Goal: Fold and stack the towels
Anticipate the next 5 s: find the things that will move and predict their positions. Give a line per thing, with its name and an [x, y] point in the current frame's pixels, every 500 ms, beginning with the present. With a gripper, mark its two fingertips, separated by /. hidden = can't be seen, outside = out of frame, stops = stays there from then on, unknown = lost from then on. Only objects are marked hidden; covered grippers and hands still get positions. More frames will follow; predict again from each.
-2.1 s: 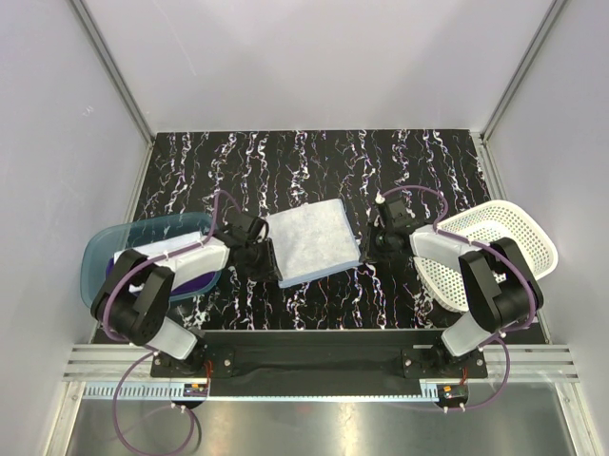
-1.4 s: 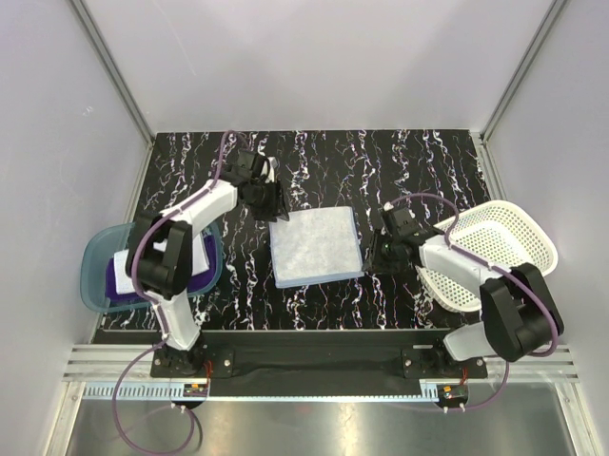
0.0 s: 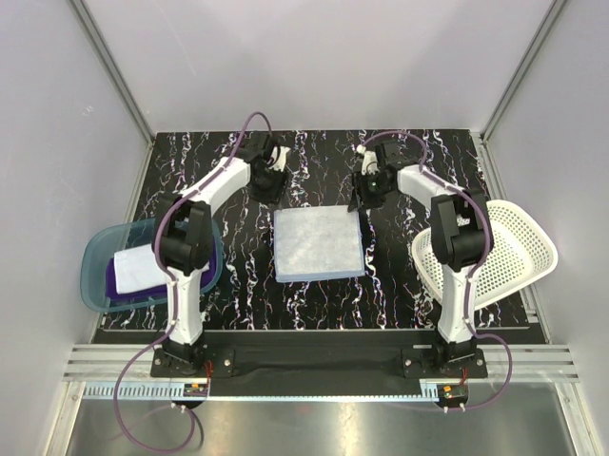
light blue and white bear-print towel: [318, 243] [318, 243] [318, 243] [318, 243] [318, 243] [318, 243] [318, 238] [319, 230] [319, 239] [319, 246] [318, 249]
left gripper: [270, 206]/[281, 204] [273, 208]/[283, 211] [273, 209]/[283, 215] [272, 210]/[282, 216] [273, 211]/[280, 215] [277, 213]/[279, 214] [279, 205]/[281, 206] [277, 202]/[279, 202] [274, 224]/[276, 224] [276, 252]/[278, 250] [279, 261]/[283, 257]
right gripper: [349, 210]/[358, 208] [351, 200]/[360, 198] [350, 206]/[360, 203] [351, 206]/[360, 203] [352, 206]/[358, 205] [354, 207]/[356, 206] [358, 202]/[359, 201] [361, 196]/[363, 196] [362, 217]/[364, 217] [360, 240]/[364, 240] [356, 245]/[363, 245]

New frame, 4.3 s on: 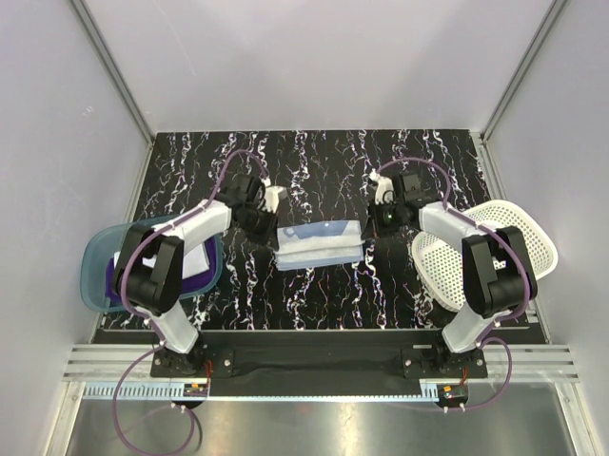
left gripper: [276, 250]/[278, 249] [277, 256]/[280, 253] [283, 270]/[288, 265] [282, 270]/[288, 265] [280, 268]/[287, 264] [279, 267]/[286, 262] [276, 266]/[284, 261] [277, 267]/[285, 263] [277, 265]/[279, 264] [278, 258]/[280, 257] [277, 257]/[282, 255]
right gripper: [363, 237]/[364, 237] [356, 245]/[363, 245] [355, 245]/[363, 245] [356, 250]/[364, 250] [358, 255]/[366, 255] [358, 259]/[366, 259] [358, 261]/[366, 260] [359, 262]/[366, 261] [361, 262]/[363, 261] [362, 255]/[364, 254] [364, 256]/[368, 255]

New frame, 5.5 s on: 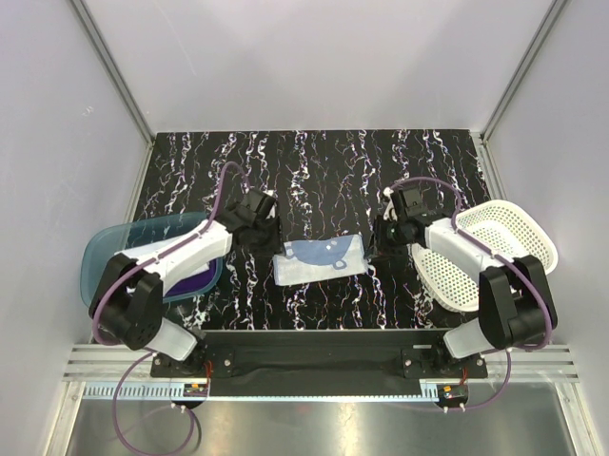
light blue and white bear-print towel: [321, 259] [317, 258] [316, 257] [316, 257] [316, 257] [316, 257] [302, 253] [248, 252] [197, 247] [170, 262] [166, 265]
left gripper: [277, 256]/[285, 253] [276, 246]/[287, 245] [273, 254]/[281, 251] [273, 268]/[277, 263] [274, 256]/[280, 256] [278, 257]/[279, 256] [267, 243]/[269, 242] [219, 238]/[221, 237] [161, 243]/[163, 242] [140, 252]/[143, 250] [132, 215]/[147, 203]
right gripper: [365, 256]/[372, 256] [360, 258]/[368, 258] [352, 247]/[360, 248] [349, 243]/[356, 243] [351, 237]/[362, 238] [344, 236]/[363, 243] [347, 234]/[364, 238] [348, 235]/[365, 238] [348, 234]/[365, 238] [346, 238]/[366, 242] [348, 238]/[368, 243]

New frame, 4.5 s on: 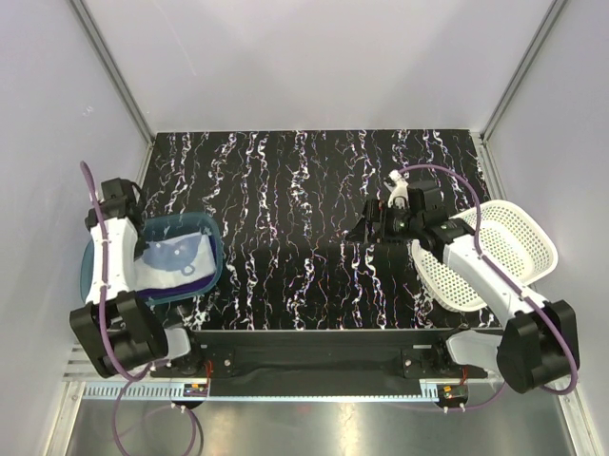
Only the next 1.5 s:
left gripper: [140, 253]/[143, 251] [132, 215]/[147, 204] [191, 205]/[185, 172] [248, 235]/[275, 215]
right gripper: [346, 238]/[366, 242] [348, 238]/[368, 243] [364, 219]/[381, 232] [381, 203]/[396, 222]

